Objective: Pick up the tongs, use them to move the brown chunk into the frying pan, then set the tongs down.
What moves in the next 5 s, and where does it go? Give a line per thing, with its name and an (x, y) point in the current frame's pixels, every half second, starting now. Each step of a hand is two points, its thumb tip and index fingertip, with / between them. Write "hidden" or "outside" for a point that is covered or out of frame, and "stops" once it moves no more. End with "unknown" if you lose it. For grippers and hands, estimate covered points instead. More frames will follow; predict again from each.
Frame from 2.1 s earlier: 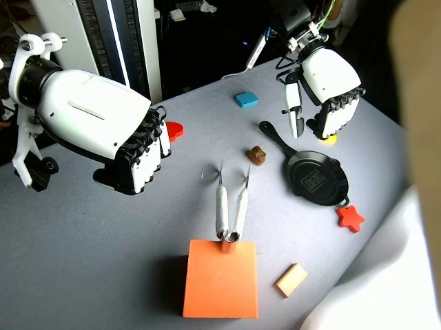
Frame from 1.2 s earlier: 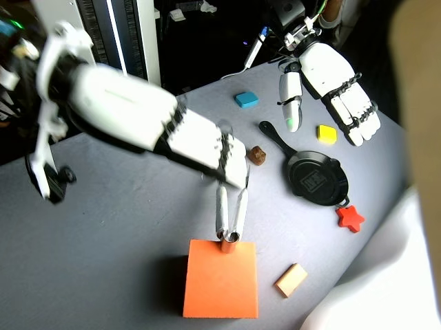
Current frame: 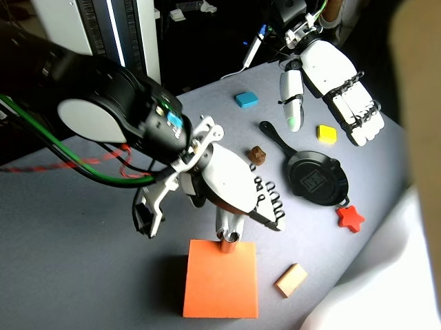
white-handled metal tongs: (232, 206) (235, 205) (239, 204) (238, 203) (238, 197) (244, 185) (247, 170) (244, 155) (245, 147) (243, 147) (241, 149)
left robot hand: (201, 203)/(267, 204) (215, 208)/(273, 208) (219, 210)/(273, 212) (217, 210)/(265, 212) (219, 208)/(256, 209) (225, 199)/(259, 200) (229, 182)/(262, 188) (230, 161)/(257, 174) (230, 151)/(256, 166) stops
right robot hand: (295, 130)/(360, 144) (294, 129)/(357, 144) (307, 128)/(373, 141) (311, 127)/(378, 140) (311, 125)/(377, 137) (318, 124)/(382, 134) (327, 118)/(387, 121) (336, 104)/(388, 99) (335, 97)/(385, 88) stops

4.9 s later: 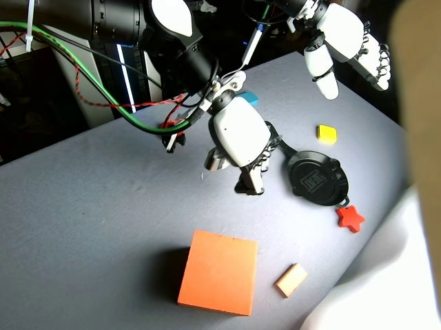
white-handled metal tongs: (242, 148) (237, 152) (235, 154) (234, 155) (233, 156) (231, 157) (228, 157) (223, 153) (221, 149) (226, 144) (227, 144)
brown chunk: hidden (257, 155) (257, 155) (257, 155) (256, 156) (255, 156) (252, 156) (247, 154) (244, 153) hidden hidden
left robot hand: (229, 153)/(254, 166) (224, 156)/(249, 170) (221, 158)/(247, 172) (221, 158)/(248, 173) (220, 159)/(246, 174) (218, 160)/(242, 174) (216, 159)/(236, 173) (213, 155)/(231, 170) (211, 150)/(227, 166) (216, 146)/(232, 163) (215, 146)/(235, 162)

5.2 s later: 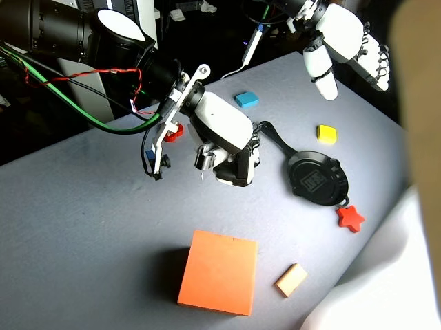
white-handled metal tongs: (227, 144) (226, 147) (227, 149) (224, 155) (220, 163) (219, 162) (220, 158) (218, 156) (226, 155) (241, 154) (276, 172)
brown chunk: hidden hidden hidden hidden (244, 153) (244, 153) (244, 153) (245, 152) (258, 151) (279, 148) hidden
left robot hand: (215, 146)/(237, 162) (213, 149)/(239, 164) (213, 151)/(241, 168) (210, 154)/(239, 173) (207, 158)/(235, 179) (207, 155)/(235, 177) (208, 153)/(234, 173) (208, 151)/(226, 170) (217, 150)/(230, 170) (231, 150)/(245, 172) (265, 167)/(281, 186)

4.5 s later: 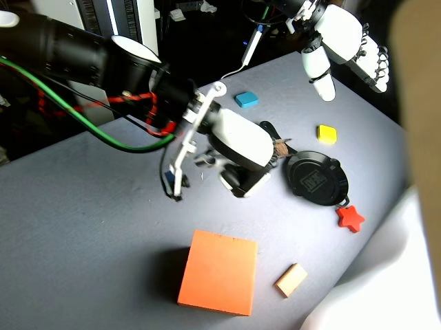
white-handled metal tongs: (241, 154) (276, 172) (303, 186) (292, 179) (267, 167) (215, 163) (228, 182) (225, 185) (220, 175) (218, 166) (218, 166)
brown chunk: (279, 148) hidden hidden hidden hidden (309, 177) stops
left robot hand: (231, 150)/(245, 172) (265, 167)/(281, 186) (290, 181)/(309, 199) (279, 173)/(303, 194) (252, 159)/(281, 183) (199, 154)/(224, 182) (209, 174)/(239, 201) (201, 171)/(249, 194) (189, 158)/(242, 181) (157, 157)/(208, 181) (121, 155)/(159, 173)
right robot hand: (329, 100)/(381, 91) (329, 100)/(381, 91) (329, 100)/(380, 91) (329, 100)/(380, 92) (329, 100)/(380, 92) (326, 103)/(378, 96) (311, 115)/(365, 118) (290, 131)/(350, 151) (260, 125)/(318, 153) (251, 123)/(299, 152) (246, 123)/(283, 153)

